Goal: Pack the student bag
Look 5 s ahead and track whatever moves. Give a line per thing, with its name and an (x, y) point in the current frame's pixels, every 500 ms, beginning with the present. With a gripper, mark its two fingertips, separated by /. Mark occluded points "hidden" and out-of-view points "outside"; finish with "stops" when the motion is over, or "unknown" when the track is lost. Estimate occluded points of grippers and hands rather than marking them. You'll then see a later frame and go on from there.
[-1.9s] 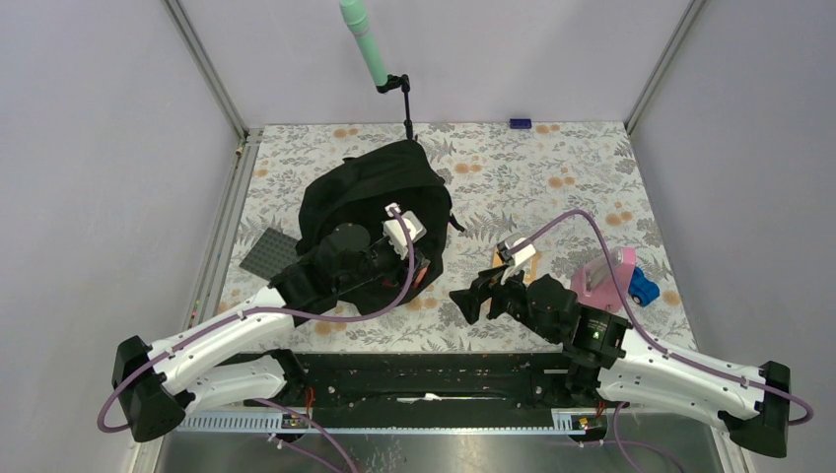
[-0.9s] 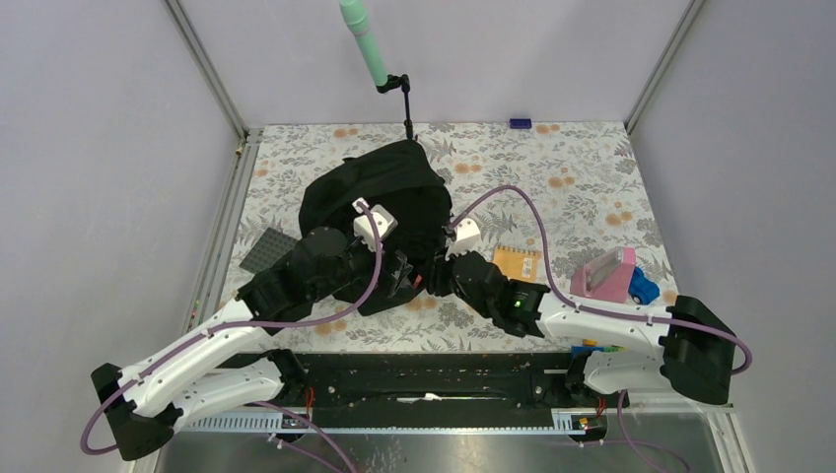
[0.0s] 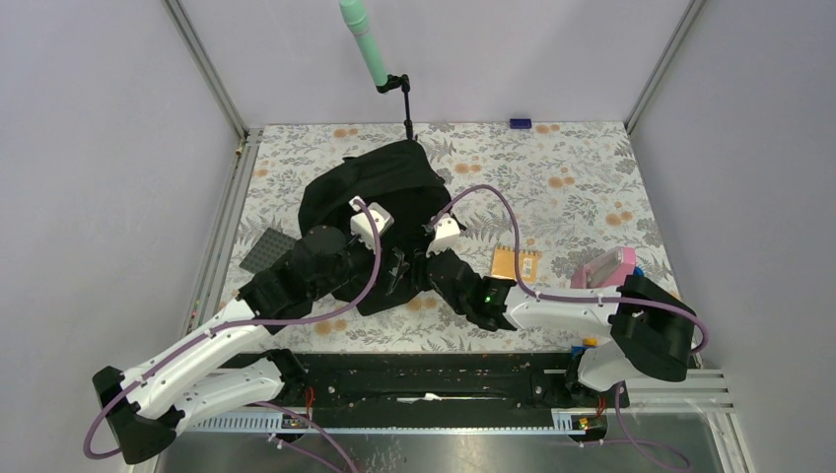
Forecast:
orange spiral notebook: (516, 264) (516, 264) (516, 264) (515, 264) (514, 265) (502, 264) (487, 265) (485, 265) (481, 264) (472, 265) (465, 266)
robot's right gripper: (406, 261)/(421, 257) (412, 259)/(441, 248) (477, 251)/(513, 250) (521, 251)/(556, 259) (508, 257)/(539, 264) (489, 268)/(519, 274) (469, 277)/(502, 279) (491, 260)/(524, 262) (476, 263)/(504, 264) (463, 272)/(487, 273) (476, 268)/(481, 268)

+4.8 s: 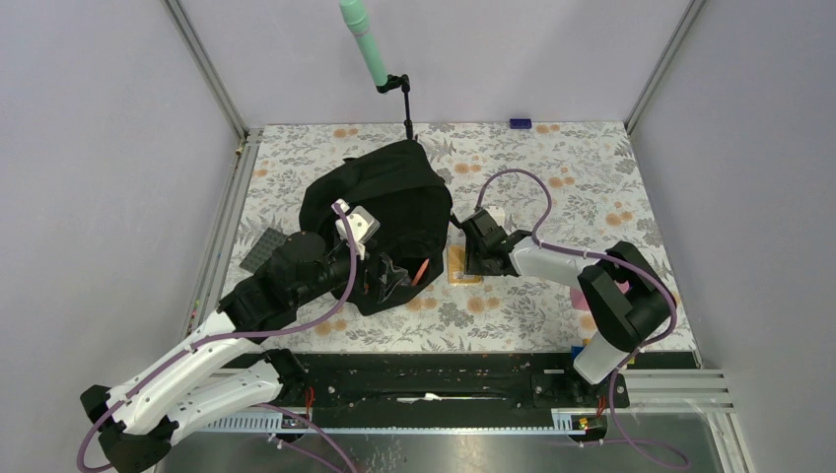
orange spiral notebook: (465, 265) (466, 267) (466, 268) (466, 268) (465, 268) (464, 268) (464, 268) (469, 272) (475, 281) (472, 281) (466, 281)
robot's left gripper: (376, 242)/(407, 270) (377, 242)/(407, 271) (377, 242)/(407, 270) (392, 243)/(420, 269) (385, 241)/(413, 270) (381, 240)/(410, 269) (381, 240)/(410, 269) (382, 241)/(410, 268) (386, 242)/(413, 267) (384, 250)/(412, 274) (394, 267)/(415, 298)
robot's right gripper: (470, 269)/(483, 269) (485, 272)/(485, 272) (507, 258)/(507, 258) (493, 273)/(507, 276) (469, 287)/(484, 293) (471, 282)/(479, 286) (475, 282)/(479, 284) (488, 271)/(490, 272) (498, 272)/(498, 272) (495, 284)/(524, 289) (468, 277)/(491, 276)

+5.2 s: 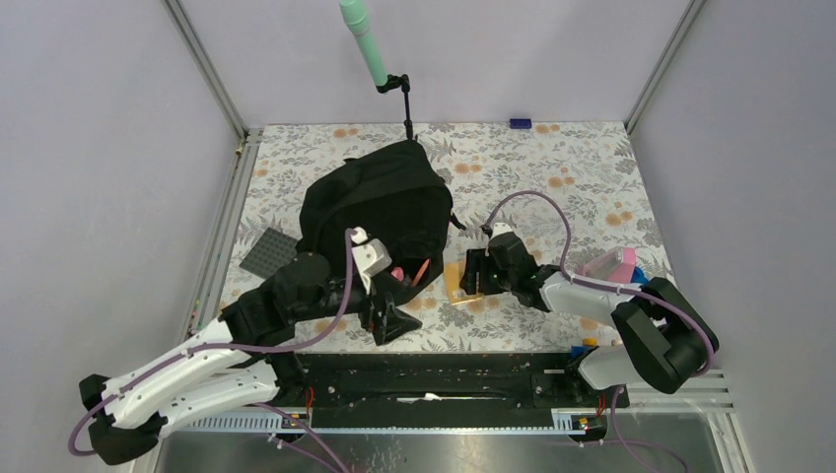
orange spiral notebook: (464, 281) (459, 278) (463, 287) (476, 301) (482, 301) (485, 303) (487, 304) (486, 304) stops
robot's left gripper: (405, 286)/(421, 321) (417, 299)/(436, 333) (423, 298)/(446, 324) (430, 300)/(454, 321) (437, 300)/(461, 318) (440, 295)/(463, 315) (459, 313)/(484, 337) (461, 322)/(489, 344) (465, 317)/(490, 339) stops
robot's right gripper: (461, 284)/(482, 282) (464, 284)/(476, 283) (478, 292)/(478, 292) (494, 305)/(494, 305) (498, 304)/(498, 304) (499, 291)/(499, 291) (498, 305)/(527, 314) (489, 309)/(518, 316) (477, 309)/(497, 316) (481, 309)/(490, 314) (491, 305)/(491, 305)

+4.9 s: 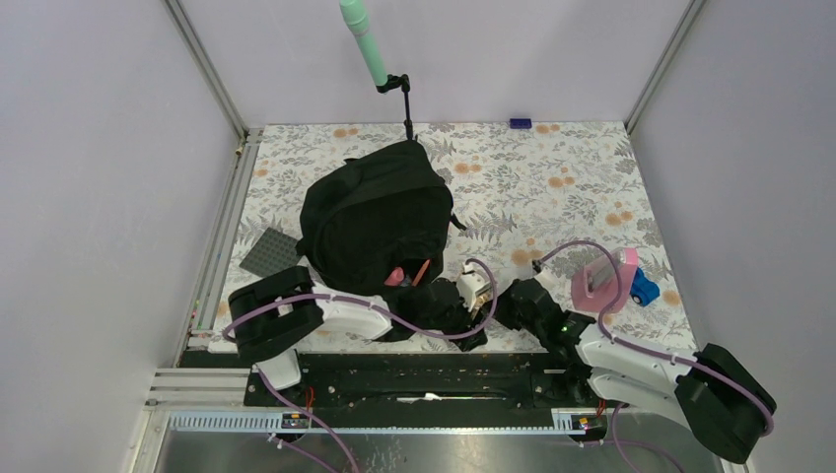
orange spiral notebook: (483, 299) (486, 296) hidden (473, 287) (466, 290) (457, 294) hidden (468, 301) hidden hidden (490, 277)
robot's left gripper: (472, 323)/(487, 340) (469, 295)/(492, 319) (473, 289)/(503, 313) (468, 295)/(496, 315) (480, 307)/(480, 308) (474, 299)/(474, 299) (462, 299)/(463, 299) (464, 302)/(464, 302) (467, 306)/(467, 306) (452, 287)/(482, 318) (427, 246)/(456, 276)
robot's right gripper: (485, 305)/(485, 305) (512, 304)/(512, 304) (522, 279)/(533, 283) (533, 271)/(550, 278) (534, 267)/(552, 275) (531, 266)/(551, 274) (487, 275)/(506, 289) (460, 285)/(475, 302) (461, 294)/(465, 299) (471, 290)/(474, 294) (502, 272)/(507, 273)

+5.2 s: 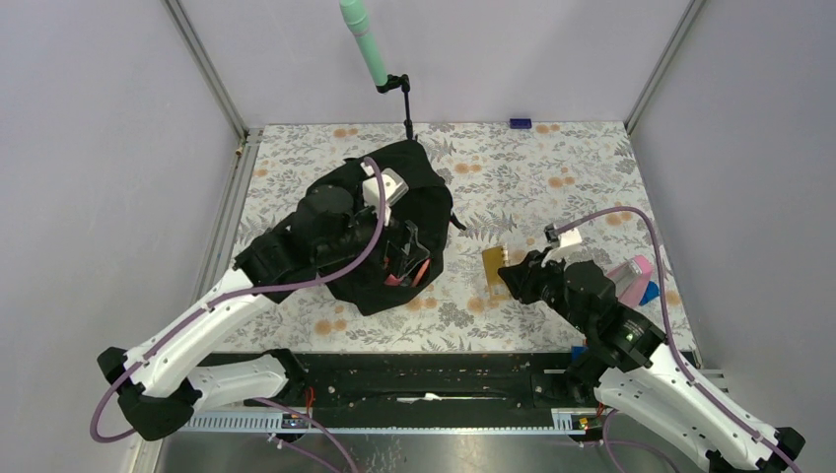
orange spiral notebook: (495, 265) (456, 277) (427, 269) (412, 273) (413, 269) (410, 270) (405, 272) (399, 273) stops
robot's left gripper: (399, 225)/(429, 252) (385, 235)/(411, 263) (386, 233)/(411, 260) (384, 230)/(409, 256) (384, 230)/(408, 256) (385, 230)/(409, 257) (383, 230)/(406, 256) (381, 230)/(405, 256) (382, 235)/(405, 261) (381, 234)/(404, 259) (371, 243)/(397, 267)
robot's right gripper: (499, 269)/(505, 268) (462, 283)/(466, 278) (431, 273)/(433, 266) (422, 279)/(423, 271) (425, 274)/(425, 267) (412, 270)/(412, 263) (400, 273)/(400, 265) (384, 273)/(384, 265) (404, 279)/(404, 272) (410, 277)/(410, 270) (400, 280)/(399, 274)

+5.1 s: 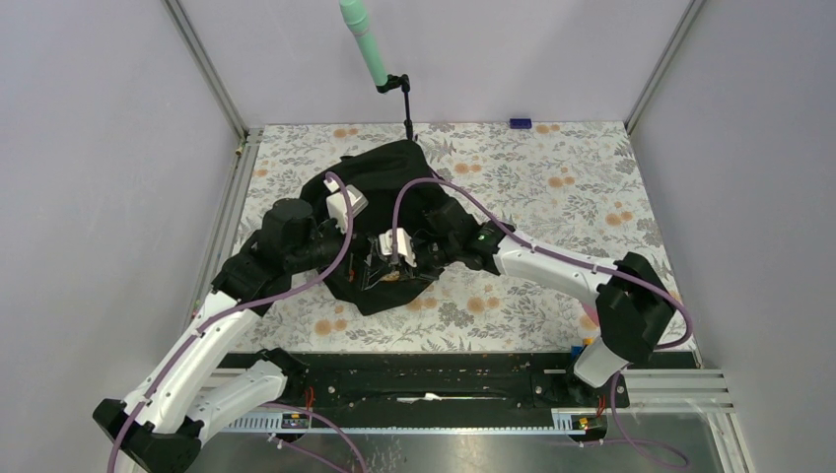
black backpack: (375, 225) (375, 226) (375, 227) (375, 227) (375, 227) (375, 227) (373, 230) (369, 238) stops
orange spiral notebook: (395, 274) (397, 276) (399, 278) (402, 278) (404, 278) (404, 278) (401, 283) (393, 296) hidden hidden hidden
robot's left gripper: (370, 244)/(396, 268) (366, 245)/(393, 270) (378, 233)/(401, 264) (379, 230)/(401, 262) (378, 229)/(401, 260) (378, 229)/(401, 260) (378, 229)/(401, 260) (380, 232)/(404, 263) (388, 256)/(413, 292) (374, 258)/(394, 285) (391, 281)/(391, 282)
robot's right gripper: (399, 281)/(398, 274) (402, 283)/(402, 276) (403, 284)/(405, 269) (411, 272)/(420, 249) (440, 275)/(458, 263) (428, 264)/(443, 259) (435, 269)/(435, 269) (411, 290)/(411, 290) (427, 286)/(427, 286) stops

